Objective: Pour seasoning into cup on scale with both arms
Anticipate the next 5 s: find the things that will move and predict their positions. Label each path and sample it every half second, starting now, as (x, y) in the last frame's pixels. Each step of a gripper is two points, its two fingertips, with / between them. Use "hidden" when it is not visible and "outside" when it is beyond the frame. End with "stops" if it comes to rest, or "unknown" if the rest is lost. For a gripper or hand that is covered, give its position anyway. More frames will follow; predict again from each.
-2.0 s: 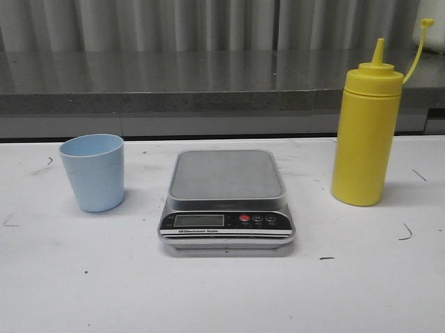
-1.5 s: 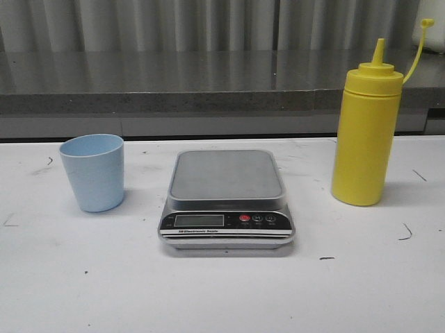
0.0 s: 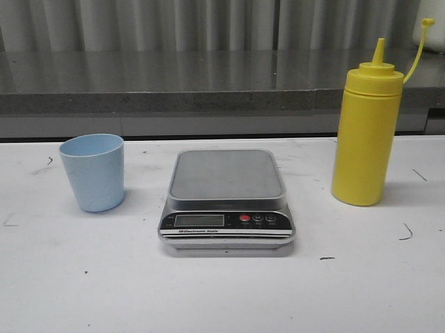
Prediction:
light blue cup: (94, 172) (94, 172) (94, 172) (95, 171) (97, 168) (99, 165) (182, 81) (220, 131) (218, 140) stops
left gripper: outside outside (0, 97)/(17, 94) (15, 111)/(36, 107) (41, 132)/(59, 126) (68, 152)/(82, 145) (151, 71)/(164, 60) (190, 123)/(202, 112) (178, 111)/(208, 105) (154, 35)/(196, 31) outside

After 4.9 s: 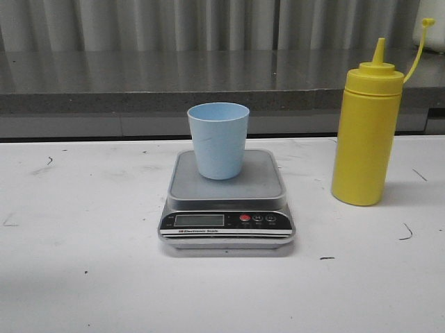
yellow squeeze bottle: (366, 132) (366, 132) (366, 132) (366, 132) (366, 132) (366, 132) (366, 132) (369, 123) (373, 107) (367, 49) (339, 55)
right gripper: outside outside outside outside (413, 97)/(441, 87) (369, 139)/(404, 126) (342, 157)/(383, 145) (335, 148)/(381, 137) (334, 130)/(385, 120) (333, 73)/(383, 53) (336, 83)/(358, 48)

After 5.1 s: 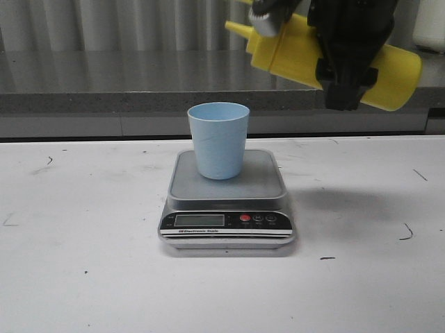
yellow squeeze bottle: (331, 60) (315, 40) (304, 30) (332, 16) (372, 5) (373, 30) (375, 54) (378, 75) (389, 78) (397, 92) (393, 131)
right gripper: (337, 90)/(351, 52) (342, 65)/(333, 27) (340, 51)/(322, 14) outside outside outside outside (345, 105)/(394, 85) (352, 107)/(403, 94) (356, 118)/(409, 110) (355, 152)/(406, 142)

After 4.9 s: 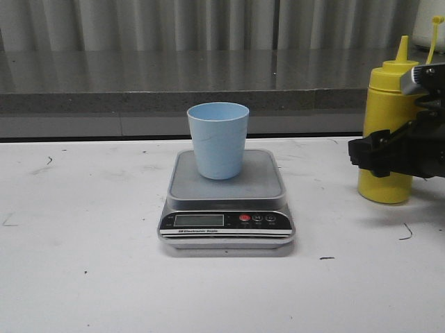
right gripper: (353, 152)/(403, 142) (378, 138)/(426, 131) (403, 121)/(442, 117) outside outside outside outside outside outside outside outside

